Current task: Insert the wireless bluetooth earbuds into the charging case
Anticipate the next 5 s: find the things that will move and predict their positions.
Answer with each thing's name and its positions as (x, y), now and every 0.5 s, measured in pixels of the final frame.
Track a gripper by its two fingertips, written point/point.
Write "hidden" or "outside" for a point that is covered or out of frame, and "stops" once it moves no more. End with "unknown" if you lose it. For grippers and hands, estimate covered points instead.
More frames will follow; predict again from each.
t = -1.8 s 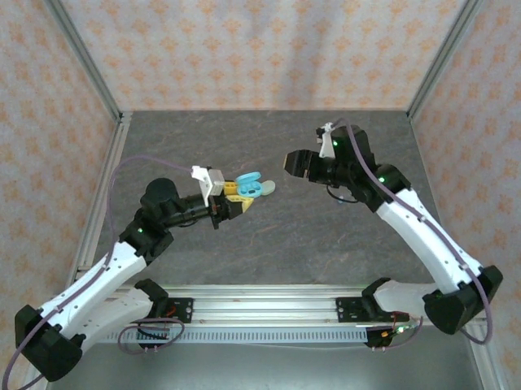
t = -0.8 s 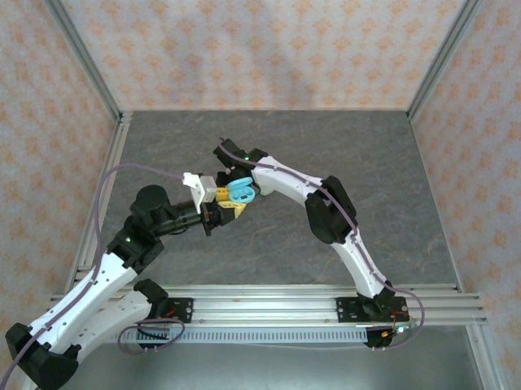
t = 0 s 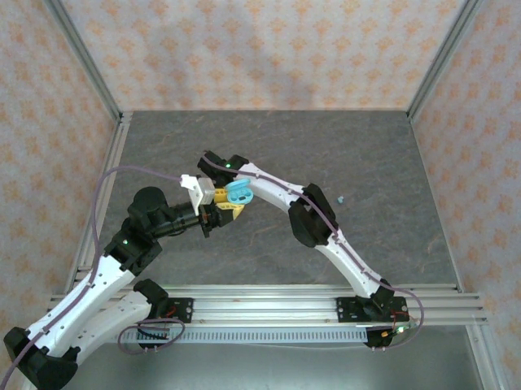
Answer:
blue earbud: hidden hidden hidden (279, 210) hidden hidden (248, 175) (240, 178) (237, 182) hidden hidden
robot's right gripper: (219, 204)/(228, 203) (219, 204)/(227, 203) (226, 206)/(229, 206) (262, 210)/(264, 210) (284, 180)/(285, 181) (273, 170)/(274, 170) (249, 172)/(249, 172) (243, 171)/(244, 171) (241, 180)/(241, 180) (238, 181)/(239, 181) (237, 182)/(239, 181)

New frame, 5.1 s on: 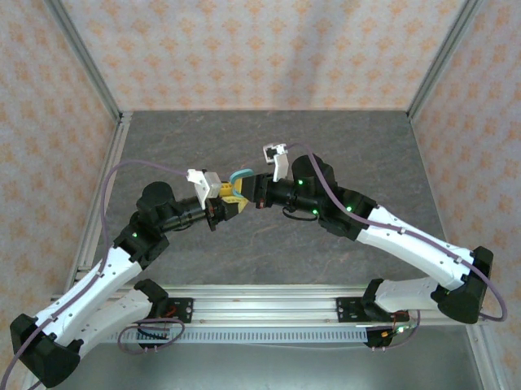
robot's right gripper: (238, 182)/(240, 182) (237, 183)/(243, 181) (238, 183)/(245, 181) (238, 184)/(245, 182) (236, 185)/(245, 183) (239, 186)/(245, 185) (239, 188)/(243, 186) (238, 189)/(250, 182) (240, 185)/(247, 183) (234, 188)/(243, 185) (235, 189)/(245, 187)

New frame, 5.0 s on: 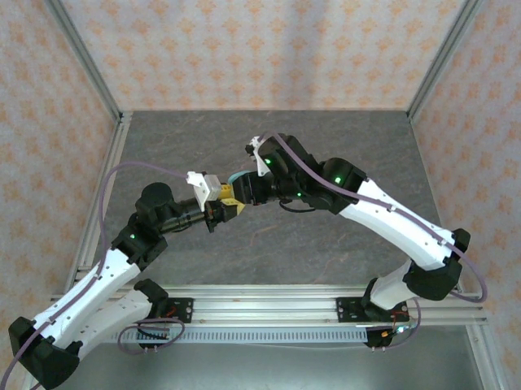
blue earbud: hidden hidden (340, 199) (340, 199) (340, 198) (331, 202) (317, 212) (307, 222) stops
robot's right gripper: (235, 189)/(245, 187) (239, 185)/(250, 182) (296, 157)/(310, 157) (337, 192)/(346, 196) (340, 199)/(348, 203) (332, 195)/(337, 197) (314, 213)/(317, 214) (303, 221)/(310, 222) (299, 208)/(305, 209) (302, 210)/(305, 211) (305, 215)/(308, 216)

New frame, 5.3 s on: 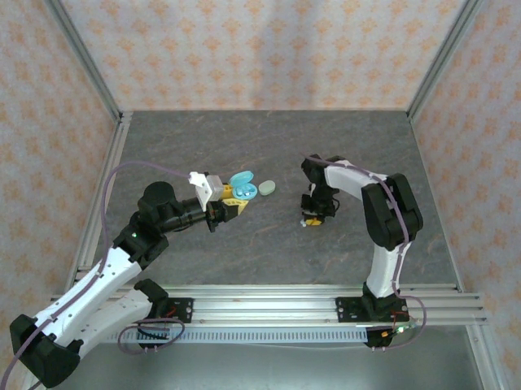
blue earbud: (304, 223) (304, 223) (304, 223) (304, 223) (304, 223) (300, 217) (287, 198) (264, 185) (249, 189) stops
robot's right gripper: (310, 223)/(313, 223) (311, 211)/(316, 211) (300, 217)/(307, 217) (299, 220)/(306, 220) (300, 221)/(307, 221) (301, 221)/(303, 221) (290, 191)/(291, 191) (268, 183)/(269, 183) (252, 185)/(252, 185) (253, 186)/(254, 186) (250, 186)/(257, 184)

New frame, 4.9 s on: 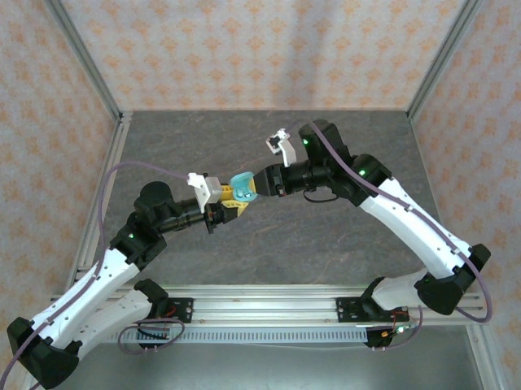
blue charging case: (243, 188) (244, 188) (245, 189) (245, 192) (245, 191) (246, 190) (251, 186) (260, 193) (270, 217) stops
robot's left gripper: (242, 193)/(246, 200) (242, 193)/(246, 200) (243, 193)/(246, 201) (242, 194)/(245, 202) (242, 193)/(245, 201) (243, 190)/(246, 197) (242, 187)/(246, 195) (219, 176)/(241, 202) (204, 188)/(230, 209) (191, 188)/(220, 206) (155, 180)/(190, 184)
robot's right gripper: (250, 186)/(256, 185) (253, 182)/(261, 180) (253, 160)/(263, 159) (248, 171)/(259, 170) (251, 182)/(264, 184) (242, 181)/(250, 188) (242, 182)/(245, 185) (270, 181)/(274, 184) (269, 215)/(274, 218) (266, 211)/(279, 217) (315, 174)/(345, 178)

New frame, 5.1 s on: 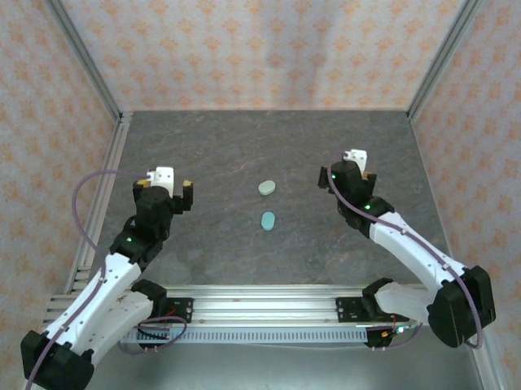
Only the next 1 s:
robot's right gripper: (330, 169)/(362, 174) (366, 183)/(395, 193) (362, 178)/(389, 189)

